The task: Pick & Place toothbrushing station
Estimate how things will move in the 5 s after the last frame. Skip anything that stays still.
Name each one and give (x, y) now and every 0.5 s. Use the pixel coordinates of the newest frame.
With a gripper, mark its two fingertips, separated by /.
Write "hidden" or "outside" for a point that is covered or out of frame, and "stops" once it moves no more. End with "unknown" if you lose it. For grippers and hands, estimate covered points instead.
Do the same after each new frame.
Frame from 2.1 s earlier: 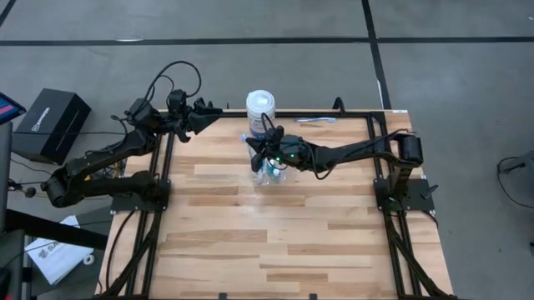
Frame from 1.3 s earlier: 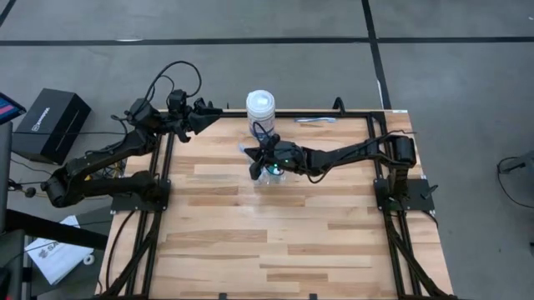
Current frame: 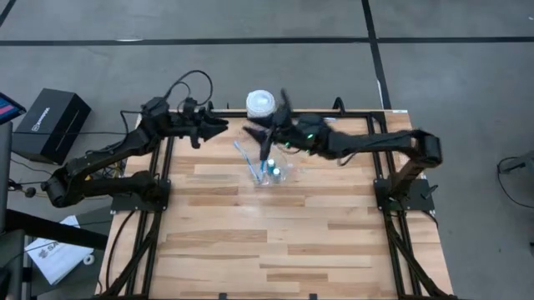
blue and white toothbrush: (247, 162) (247, 162) (247, 162) (247, 162) (248, 163) (251, 165) (255, 167) (263, 173) (266, 178) stops
clear plastic organizer: (270, 172) (270, 172) (270, 172) (270, 172) (270, 172) (270, 172) (272, 173) (282, 175) stops
blue and white toothbrush: (263, 162) (263, 162) (263, 162) (263, 162) (263, 162) (262, 162) (264, 163) (274, 167) stops
small teal bottle with white cap: (270, 167) (270, 167) (270, 167) (270, 167) (270, 167) (270, 167) (273, 168) (284, 174) stops
small teal bottle with white cap: (276, 175) (276, 175) (276, 175) (276, 175) (276, 175) (276, 175) (278, 175) (289, 178) stops
robot's left gripper: (228, 121)/(227, 126) (235, 133)/(237, 138) (234, 135)/(236, 141) (235, 142)/(236, 148) (236, 147)/(236, 147) (240, 154)/(240, 154) (247, 157)/(247, 157) (254, 166)/(254, 166) (258, 162)/(257, 166) (269, 131)/(267, 137) (263, 83)/(263, 90)
robot's right gripper: (243, 125)/(247, 117) (282, 83)/(287, 73) (285, 91)/(288, 80) (284, 91)/(287, 81) (284, 91)/(287, 82) (283, 93)/(286, 83) (283, 94)/(286, 84) (283, 96)/(285, 87) (283, 96)/(285, 86) (297, 79)/(302, 72) (330, 88)/(334, 83)

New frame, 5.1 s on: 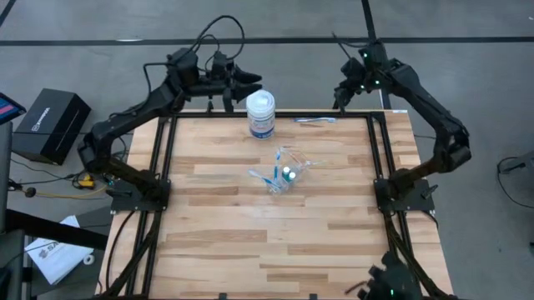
robot's left gripper: (261, 79)/(262, 86) (258, 77)/(258, 84) (253, 79)/(254, 86) (252, 78)/(253, 84) stops
robot's right gripper: (333, 90)/(338, 85) (324, 105)/(329, 101) (325, 110)/(330, 107) (329, 110)/(333, 108) (325, 117)/(330, 114) (326, 122)/(331, 119) (324, 118)/(329, 115) (328, 120)/(333, 117) (329, 118)/(330, 117) (326, 123)/(328, 122) (323, 118)/(329, 115)

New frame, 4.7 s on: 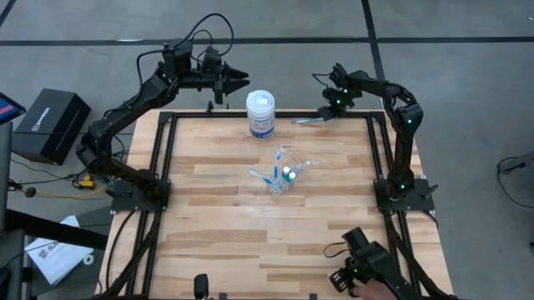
blue and white toothbrush: (312, 120) (313, 120) (313, 120) (312, 120) (313, 114) (315, 108) (314, 103) (305, 92) (288, 101) (278, 121) (270, 130)
robot's left gripper: (248, 76)/(249, 82) (249, 81)/(250, 87) (248, 83)/(249, 88) (248, 82)/(249, 88) (248, 80)/(249, 86) (248, 79)/(249, 85) (248, 78)/(249, 84) (248, 77)/(249, 84) (249, 81)/(249, 87) (247, 99)/(247, 105) (252, 117)/(250, 123)
robot's right gripper: (325, 120)/(329, 118) (323, 120)/(329, 117) (322, 124)/(327, 121) (324, 126)/(325, 125) (330, 121)/(330, 121) (327, 105)/(327, 105) (321, 98)/(321, 98) (312, 92)/(312, 92) (297, 100)/(297, 100) (288, 120)/(288, 120) (280, 127)/(280, 127)

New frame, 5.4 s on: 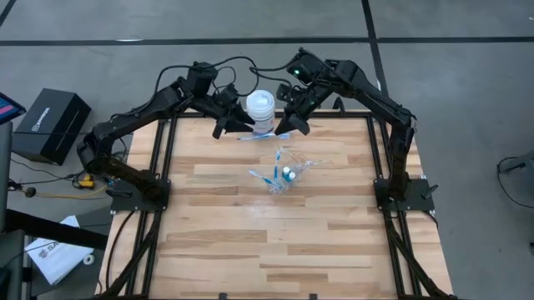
blue and white toothbrush: (264, 137) (258, 137) (253, 137) (250, 139) (250, 137) (248, 119) (246, 100) (244, 82) (247, 105) (251, 128) (258, 144)
robot's left gripper: (254, 125)/(252, 131) (258, 130)/(255, 137) (258, 134)/(254, 141) (259, 132)/(255, 139) (262, 135)/(259, 139) (261, 135)/(261, 135) (259, 127)/(259, 127) (247, 80)/(247, 80) (237, 60)/(237, 60) (247, 116)/(247, 116) (259, 140)/(259, 140)
robot's right gripper: (276, 134)/(276, 134) (271, 136)/(271, 136) (266, 135)/(266, 135) (265, 138)/(265, 138) (264, 137)/(264, 137) (262, 129)/(262, 129) (265, 114)/(261, 109) (294, 57)/(296, 51) (314, 39)/(316, 32) (312, 40)/(314, 34) (304, 48)/(306, 41)

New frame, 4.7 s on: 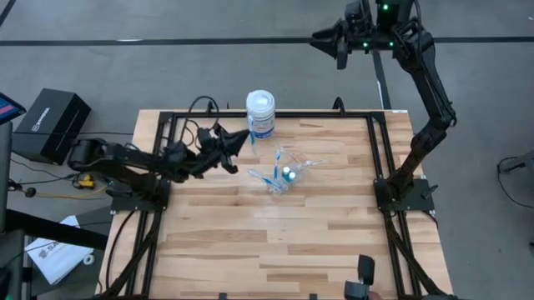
blue and white toothbrush: (252, 137) (263, 149) (273, 161) (284, 173) (286, 175) (288, 176) (287, 178) (287, 180) (284, 178) stops
robot's left gripper: (249, 129)/(249, 129) (266, 149)/(266, 149) (274, 162)/(274, 162) (285, 169)/(285, 169) (288, 171)/(288, 171) (291, 168)/(291, 168) (290, 177)/(290, 177) (290, 181)/(290, 181) (287, 178)/(287, 180) (279, 168)/(280, 173) (275, 165)/(276, 171)
robot's right gripper: (310, 43)/(312, 36) (302, 52)/(303, 45) (300, 54)/(301, 47) (297, 60)/(298, 53) (297, 63)/(298, 55) (295, 66)/(295, 58) (294, 66)/(295, 59) (294, 68)/(294, 61) (293, 70)/(293, 63) (292, 70)/(293, 62) (291, 63)/(292, 55)

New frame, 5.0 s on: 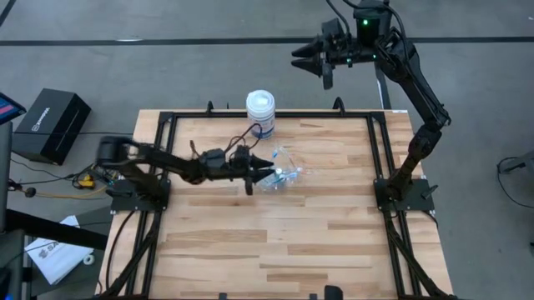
blue and white toothbrush: (281, 179) (281, 179) (281, 179) (281, 179) (281, 179) (281, 179) (281, 178) (283, 177) (278, 167) (270, 166) (268, 166)
robot's left gripper: (275, 165)/(276, 171) (267, 165)/(268, 170) (285, 171)/(285, 178) (284, 170)/(285, 176) (284, 170)/(285, 176) (285, 174)/(285, 178) (285, 175)/(285, 175) (287, 173)/(287, 173) (284, 169)/(284, 169) (266, 160)/(266, 160) (271, 174)/(271, 174)
robot's right gripper: (291, 63)/(292, 55) (291, 55)/(291, 47) (294, 54)/(294, 46) stops

